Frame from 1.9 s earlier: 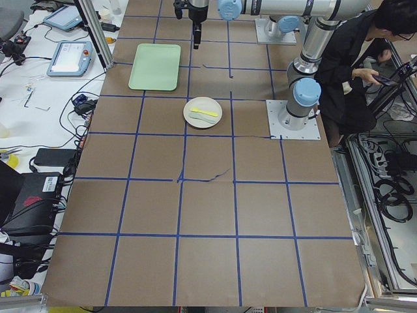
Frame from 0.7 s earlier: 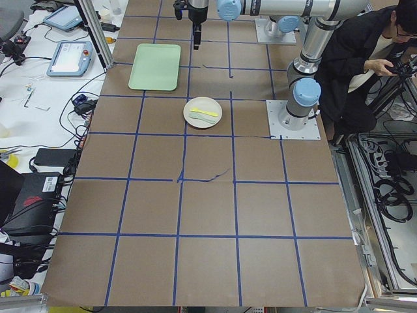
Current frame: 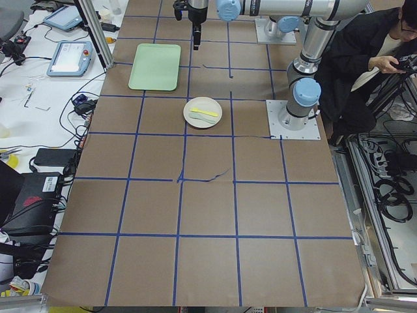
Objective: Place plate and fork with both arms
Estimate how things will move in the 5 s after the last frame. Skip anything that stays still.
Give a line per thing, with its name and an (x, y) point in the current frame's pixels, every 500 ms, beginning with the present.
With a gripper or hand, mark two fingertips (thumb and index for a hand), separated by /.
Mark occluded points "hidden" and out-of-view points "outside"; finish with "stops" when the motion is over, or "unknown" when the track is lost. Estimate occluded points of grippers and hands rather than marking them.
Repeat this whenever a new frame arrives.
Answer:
white round plate: (203, 112) (203, 112) (203, 112) (203, 112) (202, 112) (201, 110) (197, 106) (183, 90) (168, 74) (157, 60) (158, 59)
pale green spoon: (202, 118) (202, 118) (202, 118) (202, 118) (202, 118) (200, 116) (196, 111) (182, 95) (167, 79) (155, 66) (157, 65)
hand (in image) on the left: (398, 63)/(404, 72) (401, 66)/(406, 75) (403, 68)/(407, 77) (402, 67)/(407, 77) (403, 68)/(407, 78) (409, 75)/(412, 83) (414, 82)/(416, 88) outside outside outside outside
robot's left gripper: (196, 51)/(195, 37) (196, 50)/(195, 37) (195, 58)/(195, 45) (198, 106)/(200, 93) (202, 132)/(204, 120) (201, 131)/(202, 128) (191, 116)/(191, 115) (172, 85)/(172, 84) (159, 75)/(159, 74) stops

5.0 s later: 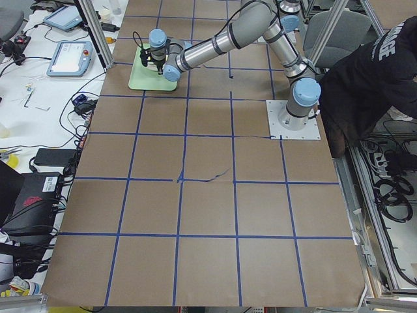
hand (in image) on the left: outside outside outside (380, 84)/(389, 90) (370, 63)/(378, 70) (361, 43)/(368, 50) (356, 39)/(361, 47) (354, 54)/(358, 61) (352, 68)/(355, 75) (351, 73)/(353, 79) (350, 73)/(352, 79)
hand (in image) on the right: outside outside outside outside outside outside (363, 38)/(350, 43) (368, 36)/(355, 39) (374, 33)/(359, 36) (375, 32)/(361, 32) (373, 32)/(361, 30)
robot's left gripper: (160, 72)/(159, 71) (160, 73)/(160, 71) (157, 77)/(156, 64) (160, 65)/(160, 52) (180, 42)/(180, 28) (196, 41)/(196, 28) (197, 42)/(197, 30) (197, 44)/(197, 31) stops
robot's right gripper: outside outside outside outside outside outside (186, 10)/(188, 0) (163, 43)/(166, 33) (159, 56)/(161, 47) (163, 62)/(164, 56) (164, 62)/(165, 57)

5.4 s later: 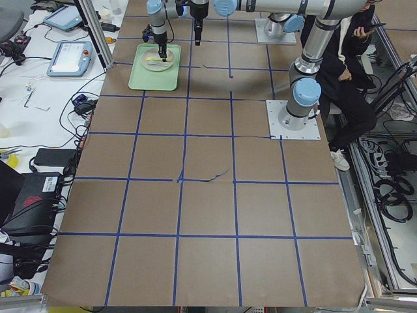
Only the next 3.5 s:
yellow fork: (158, 59) (157, 56) (157, 44) (158, 43) (160, 46) stops
robot's right gripper: (164, 62)/(165, 59) (164, 60)/(164, 58) (161, 47)/(162, 45) (166, 47)/(166, 45) (166, 48)/(166, 46) (166, 41)/(167, 32) (180, 13)/(181, 3) outside

